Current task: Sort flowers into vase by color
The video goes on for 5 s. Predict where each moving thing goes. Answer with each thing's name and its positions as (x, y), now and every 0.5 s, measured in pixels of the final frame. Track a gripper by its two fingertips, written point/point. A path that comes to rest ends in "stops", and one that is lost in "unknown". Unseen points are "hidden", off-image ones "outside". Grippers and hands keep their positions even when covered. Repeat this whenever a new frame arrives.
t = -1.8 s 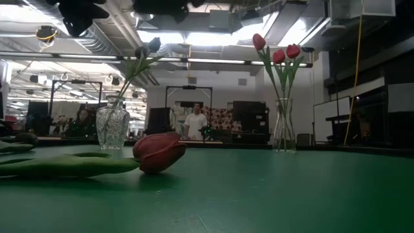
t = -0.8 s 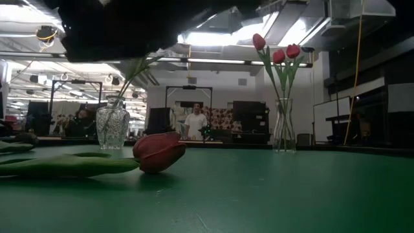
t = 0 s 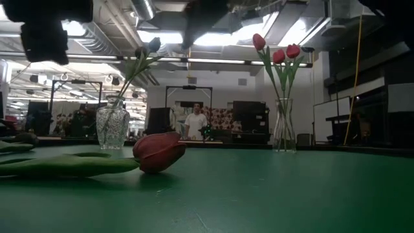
red tulip: (97, 162) (97, 162) (97, 162) (97, 162) (97, 162) (99, 162) (104, 149) (118, 102) (99, 24) (39, 16) hidden
robot's left gripper: (65, 61)/(63, 49) (28, 99)/(23, 90) outside outside outside outside outside (2, 119)/(1, 119) (115, 7)/(115, 7) outside outside
robot's right gripper: (191, 44)/(186, 50) (221, 34)/(215, 41) (219, 33)/(214, 40) (220, 34)/(215, 41) (222, 35)/(218, 42) (221, 31)/(217, 41) (222, 31)/(218, 41) outside outside outside outside

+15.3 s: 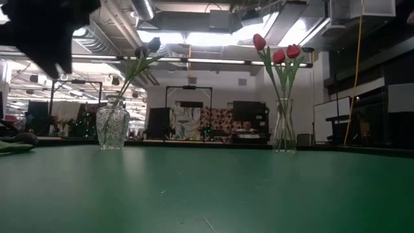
black tulip: (16, 144) (16, 144) (16, 144) (16, 144) (19, 144) (42, 139) (79, 103) (110, 53) (115, 19) (104, 16) (107, 10)
robot's left gripper: (57, 77)/(68, 72) outside/(16, 97) outside outside outside outside (50, 104)/(50, 104) (134, 18)/(134, 18) (120, 25)/(120, 25) (107, 19)/(107, 19) outside

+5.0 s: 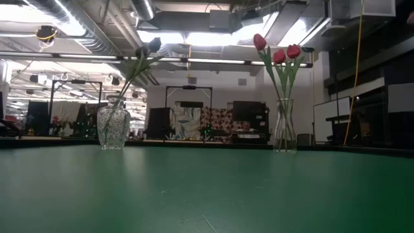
black tulip: (107, 10) (128, 18) (119, 16) (119, 25) (119, 38) (114, 54) (108, 58) (107, 57) (106, 56) (104, 55) (102, 56)
robot's left gripper: outside outside (125, 27)/(125, 27) (122, 42)/(122, 42) (122, 61)/(122, 61) (119, 65)/(123, 62) (112, 82)/(118, 78) (107, 93)/(113, 89) (108, 88)/(112, 83) (98, 97)/(103, 90) (107, 40)/(105, 23)

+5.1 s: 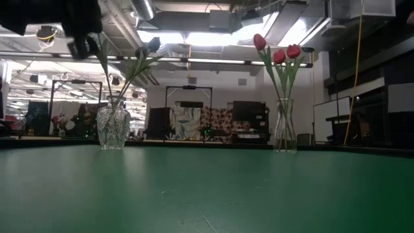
robot's left gripper: (108, 16)/outside outside outside outside outside outside outside outside outside outside outside
robot's right gripper: outside outside outside outside outside outside outside outside outside (365, 10)/(358, 24) (365, 42)/(363, 56)

